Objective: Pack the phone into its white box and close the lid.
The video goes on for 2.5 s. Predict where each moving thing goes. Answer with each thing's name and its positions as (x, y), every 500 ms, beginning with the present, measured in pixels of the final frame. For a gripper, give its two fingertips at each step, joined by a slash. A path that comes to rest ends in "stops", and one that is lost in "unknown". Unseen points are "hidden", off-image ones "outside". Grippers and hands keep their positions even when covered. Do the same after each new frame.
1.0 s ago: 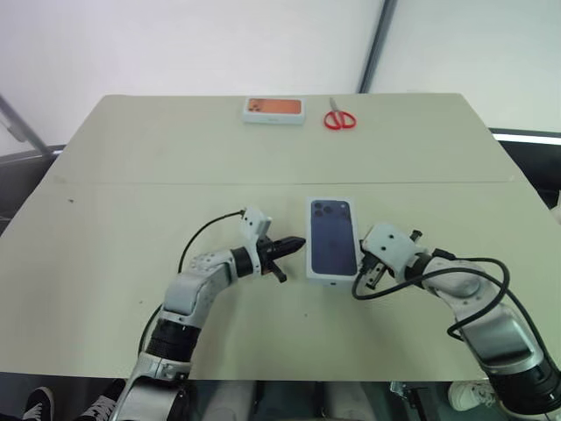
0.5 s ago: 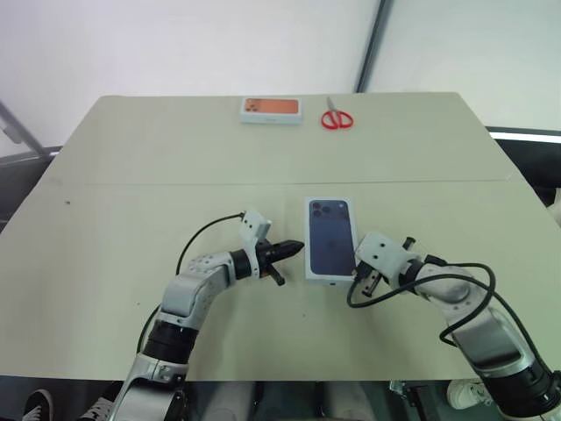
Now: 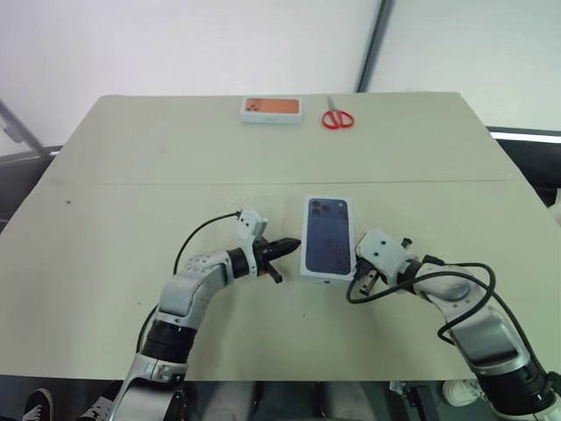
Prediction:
left gripper: (301, 241)/(300, 243) (301, 244)/(300, 246) (302, 244)/(302, 246) (307, 244)/(306, 246) (311, 244)/(311, 246) (243, 227)/(257, 247)
right gripper: (355, 248)/(355, 251) (356, 240)/(356, 243) (354, 236)/(354, 239) (348, 238)/(347, 241) (342, 239)/(341, 242) (362, 225)/(346, 255)

